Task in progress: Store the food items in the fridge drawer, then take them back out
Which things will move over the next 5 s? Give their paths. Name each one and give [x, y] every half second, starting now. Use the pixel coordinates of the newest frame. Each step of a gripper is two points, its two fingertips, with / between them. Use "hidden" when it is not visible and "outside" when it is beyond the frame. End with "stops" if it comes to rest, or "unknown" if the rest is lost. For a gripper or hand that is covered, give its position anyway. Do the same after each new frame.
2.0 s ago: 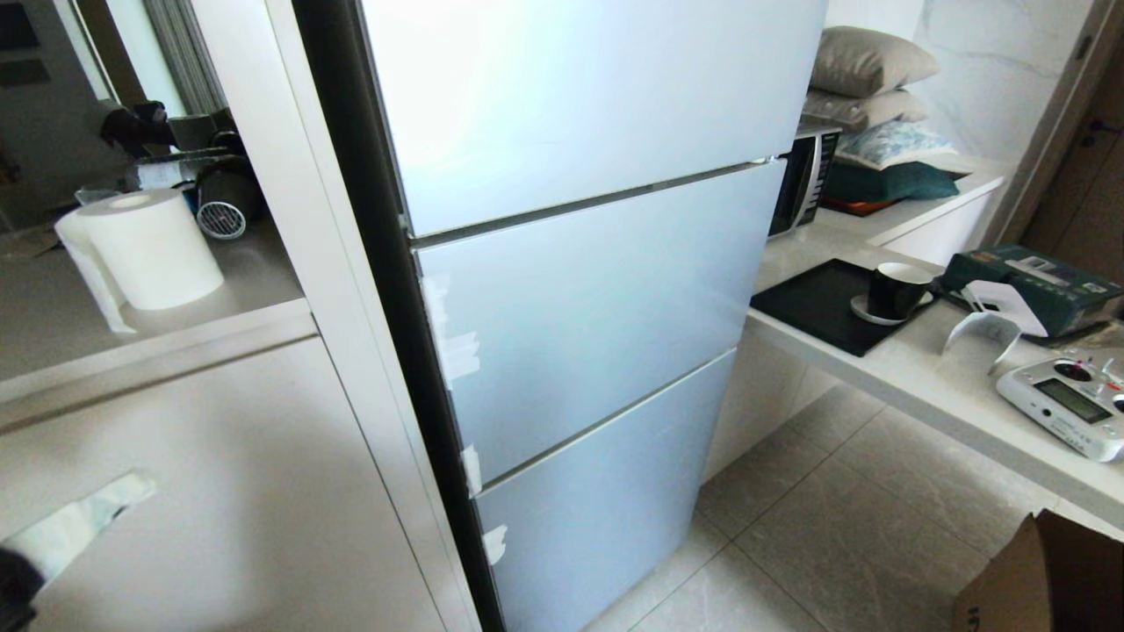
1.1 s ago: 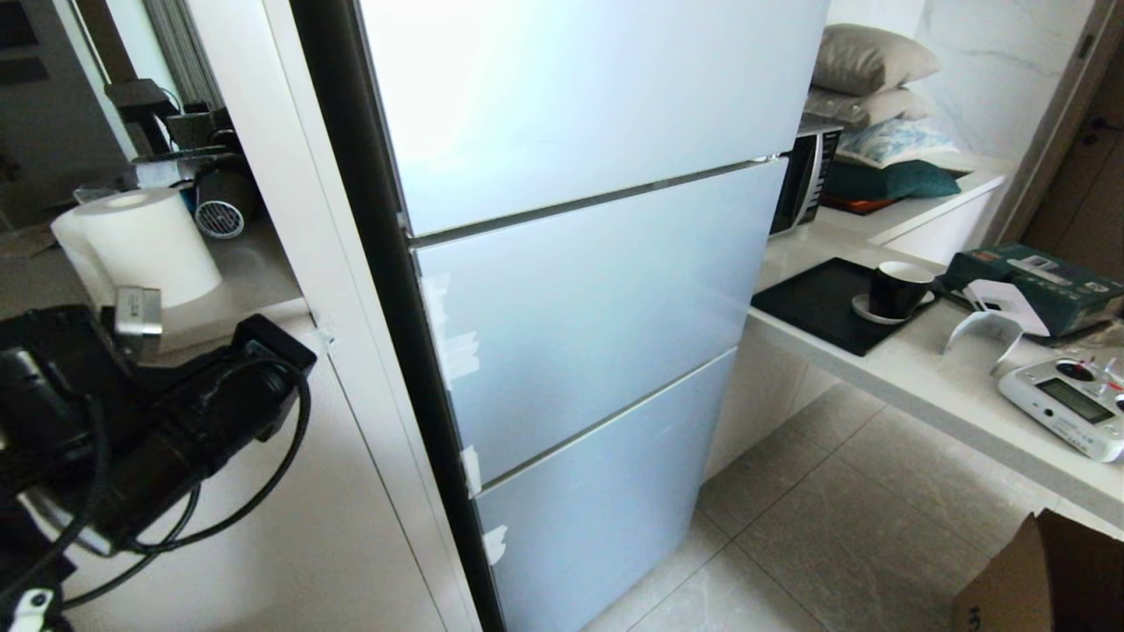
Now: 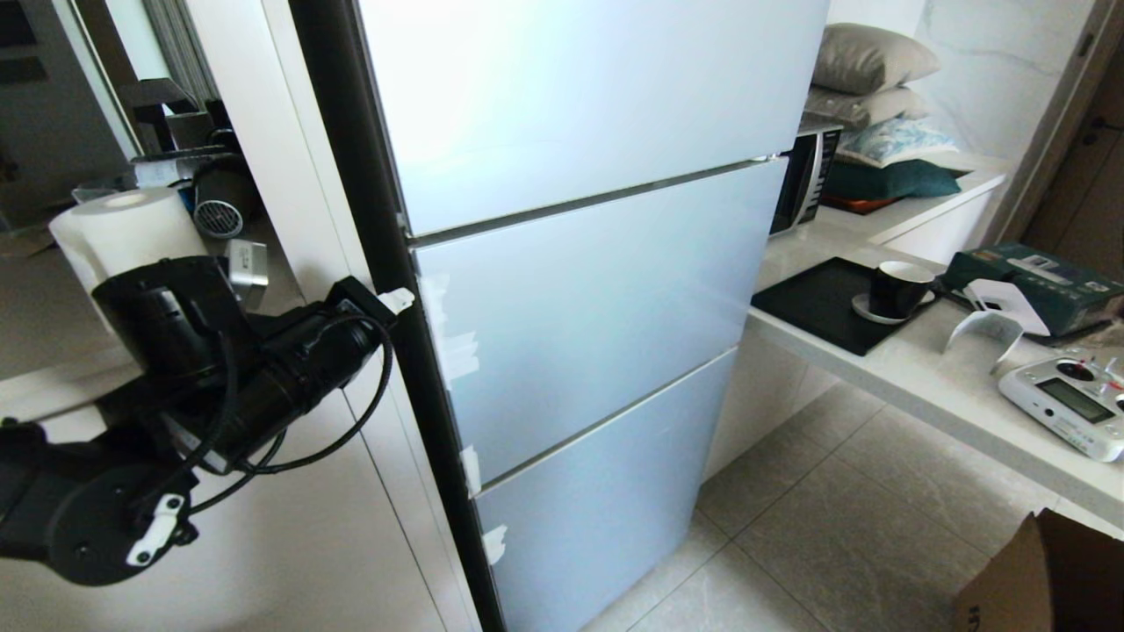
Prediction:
silver fridge door: [599, 318] [599, 318] [599, 318] [599, 318] [601, 318] [608, 326] [617, 333] [640, 346] [747, 389] [916, 381] [931, 353]
robot's left gripper: [407, 294]/[409, 292] [412, 289]/[414, 287] [418, 295]/[420, 293] [427, 297]/[429, 295] [446, 314]/[448, 312] [458, 321]/[460, 319] [479, 351]/[481, 350] [521, 384]/[523, 384] [470, 326]/[472, 325] [441, 285]/[444, 285] [24, 251]/[30, 251]

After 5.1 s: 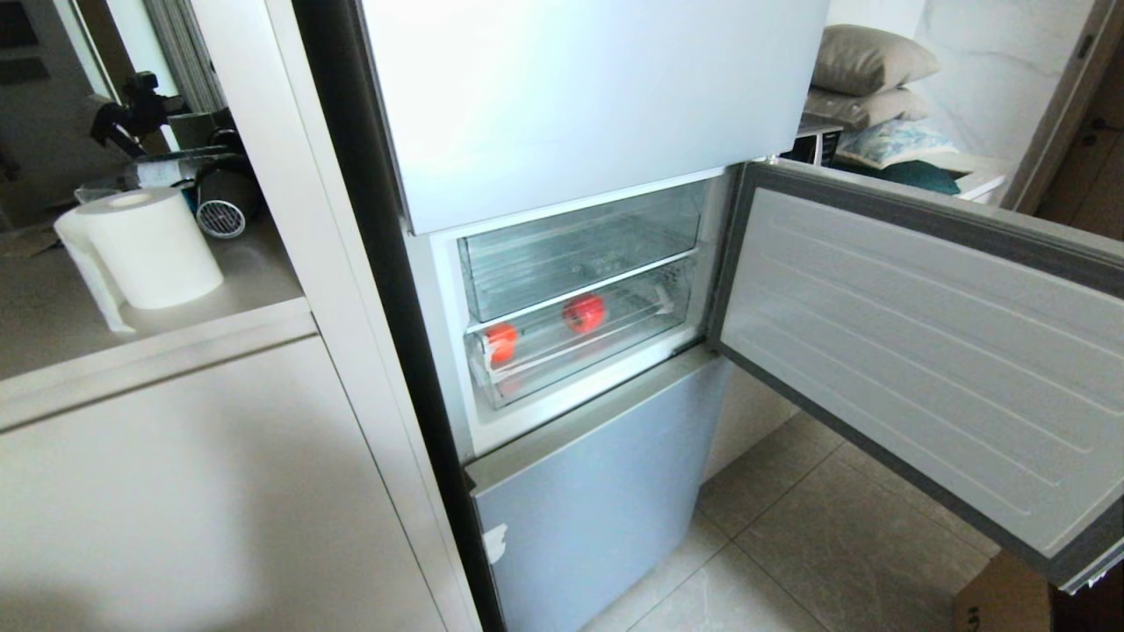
silver fridge door: [933, 349] [934, 348] [936, 347] [938, 346] [939, 346] [939, 345] [947, 344] [1031, 341] [1076, 362] [1091, 377] [1091, 377]
clear plastic drawer: [585, 332] [585, 332] [585, 332] [585, 332] [585, 332] [583, 332] [596, 333] [721, 338] [815, 355] [850, 362] [850, 362]
orange fruit: [497, 344] [497, 344] [497, 344] [497, 344] [497, 344] [496, 344] [509, 344] [626, 341] [709, 347] [739, 351] [739, 351]
red apple: [583, 314] [583, 314] [583, 314] [583, 314] [583, 314] [582, 314] [595, 315] [714, 324] [804, 339] [838, 346] [838, 346]
robot's right gripper: outside outside outside [1109, 331]/[1112, 331] [956, 375]/[958, 375] [870, 458]/[872, 457] [874, 483]/[876, 483] [868, 486]/[869, 486] [838, 480]/[839, 479] [786, 418]/[823, 415] [740, 381]/[797, 378]

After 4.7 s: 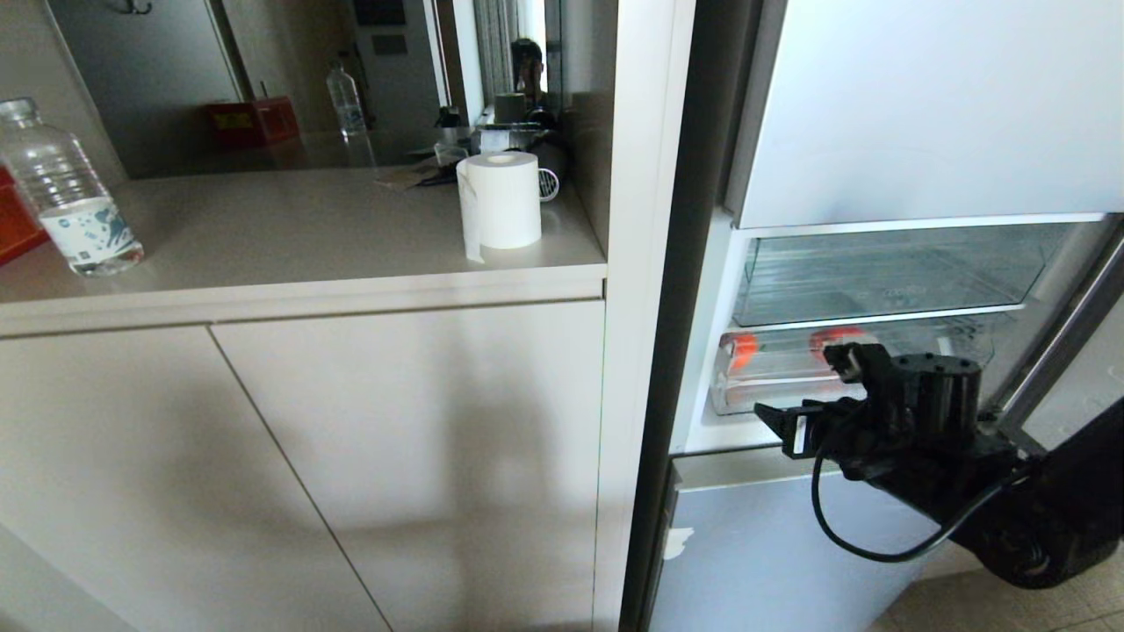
clear plastic drawer: [850, 362] [850, 362] [850, 362] [850, 362] [850, 362] [850, 362] [852, 364] [865, 376] [882, 392] [888, 396] [890, 399]
orange fruit: [739, 351] [739, 351] [739, 351] [739, 351] [739, 351] [739, 351] [740, 352] [750, 364] [763, 380] [770, 388] [773, 391]
red apple: [838, 346] [838, 346] [838, 346] [838, 346] [838, 346] [838, 346] [841, 348] [856, 360] [876, 377] [885, 386] [889, 390]
robot's right gripper: [761, 402]/[811, 399] [730, 373]/[790, 370] [720, 361]/[785, 360] [715, 361]/[781, 360] [712, 359]/[777, 359] [726, 359]/[759, 360] [733, 359]/[735, 359] [743, 381]/[745, 381] [779, 424]/[821, 424] [913, 431]/[1006, 439] [919, 406]/[1033, 413]

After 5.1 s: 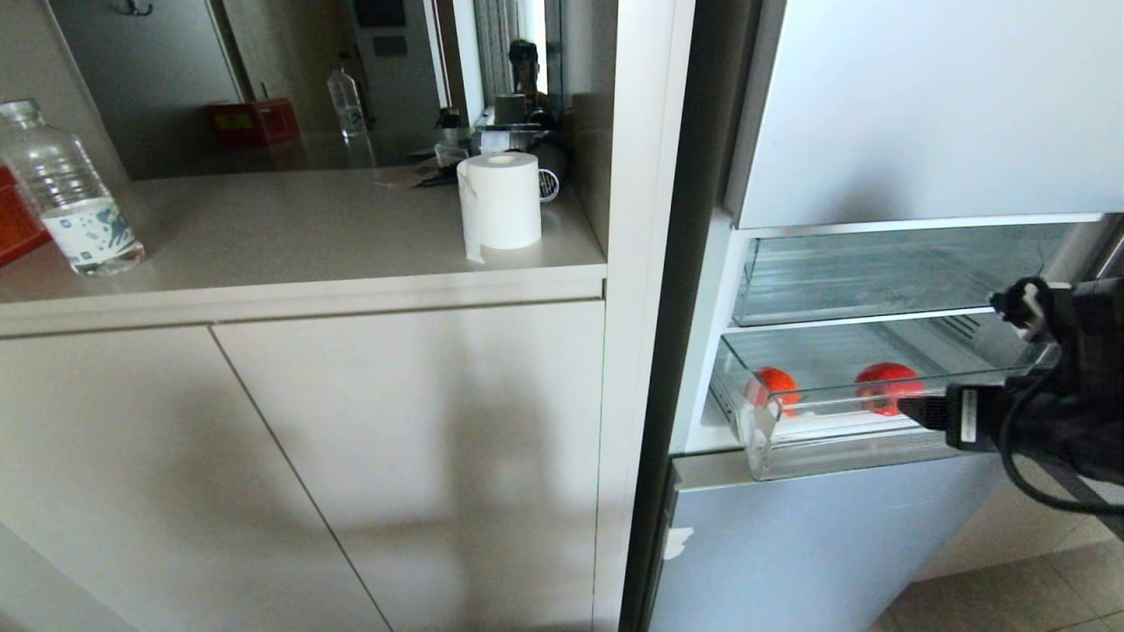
clear plastic drawer: [890, 399] [890, 399] [896, 406] [913, 429] [917, 434] stops
orange fruit: [773, 391] [773, 391] [780, 400] [804, 435] [810, 442] [810, 442] [814, 445] [815, 448] [815, 448] [820, 441] [871, 416]
red apple: [889, 390] [889, 390] [900, 400] [938, 433] [947, 441] stops
robot's right gripper: [910, 398]/[1022, 405] [847, 366]/[942, 373] [830, 374]/[918, 381] [881, 410]/[984, 417] [880, 399]/[981, 409] [827, 409]/[911, 421] [797, 424]/[875, 438] [785, 434]/[861, 447] [798, 439]/[847, 448] [808, 430]/[849, 437] [848, 401]/[892, 410]

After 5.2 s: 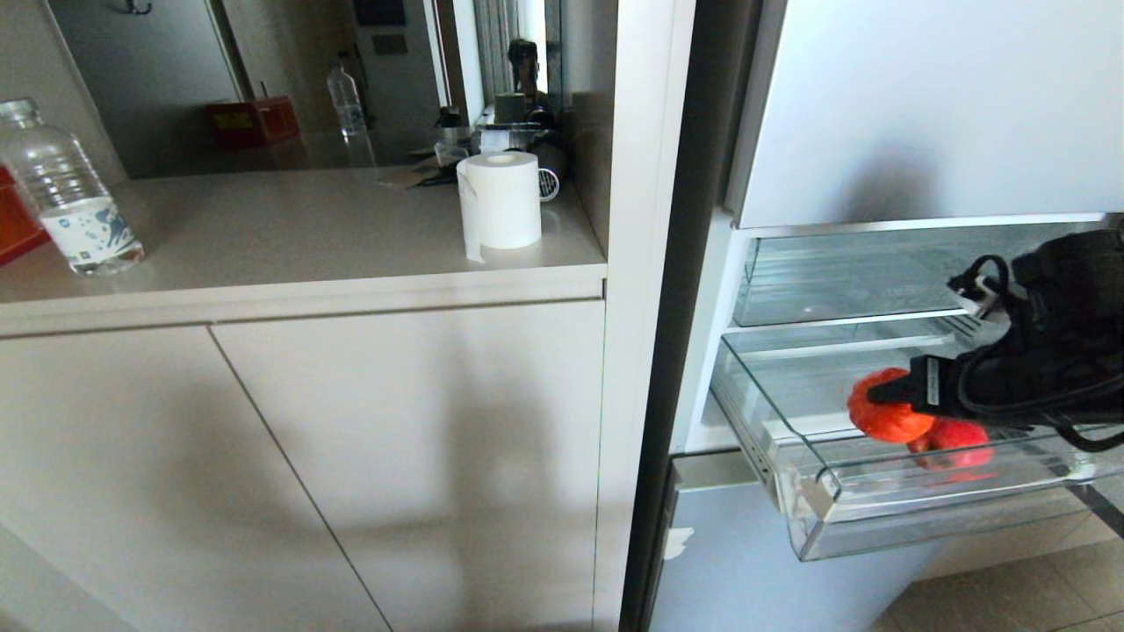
silver fridge door: [1091, 377] [1090, 377] [1073, 371] [1000, 353] [979, 351] [962, 349] stops
clear plastic drawer: [920, 437] [919, 437] [885, 427] [720, 389] [687, 383] [660, 377] stops
orange fruit: [892, 406] [1008, 411] [1122, 435] hidden hidden hidden hidden hidden hidden hidden hidden
red apple: [950, 444] [949, 444] [914, 434] [755, 388] [724, 381] [699, 376] stops
robot's right gripper: [882, 391]/[929, 400] [1005, 394]/[1063, 406] outside outside stops

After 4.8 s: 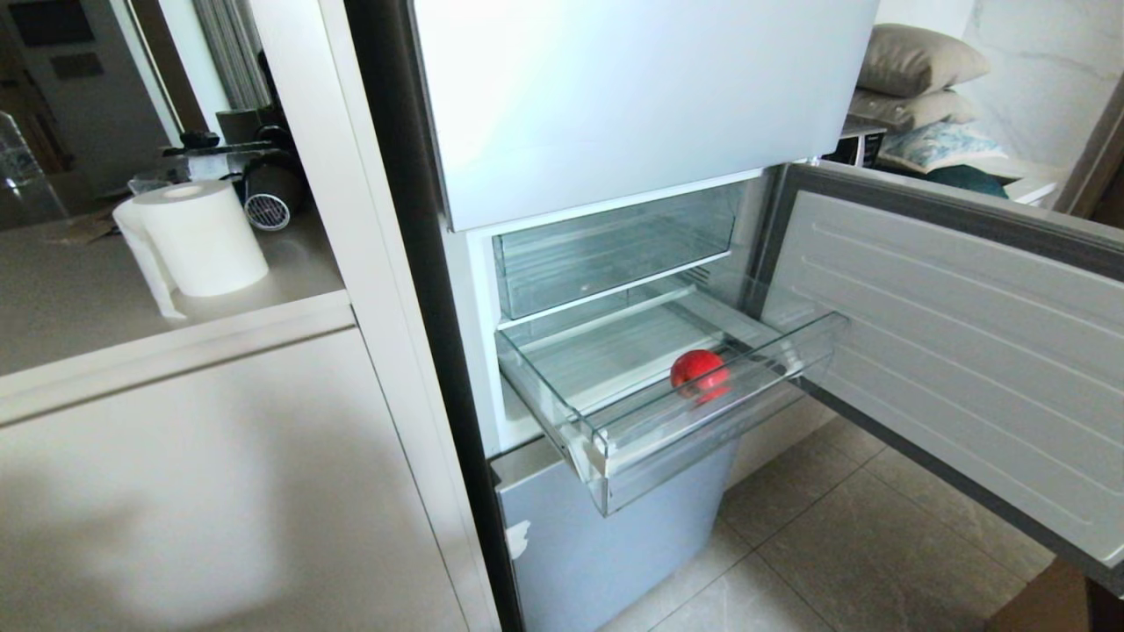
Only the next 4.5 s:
silver fridge door: [962, 349] [962, 349] [962, 349] [962, 349] [962, 349] [962, 349] [962, 349] [962, 349] [962, 352] [973, 370]
clear plastic drawer: [660, 377] [660, 377] [660, 377] [660, 377] [660, 377] [660, 377] [660, 377] [660, 377] [659, 380] [668, 425]
red apple: [699, 376] [699, 376] [699, 376] [699, 376] [699, 376] [699, 376] [699, 376] [699, 376] [699, 378] [712, 412]
robot's right gripper: outside outside outside outside [1036, 261]/[1038, 262] [857, 292]/[859, 292] [864, 319]/[866, 319] [1035, 365]/[1038, 365] [1101, 404]/[1104, 405] [1093, 416]/[1095, 416]

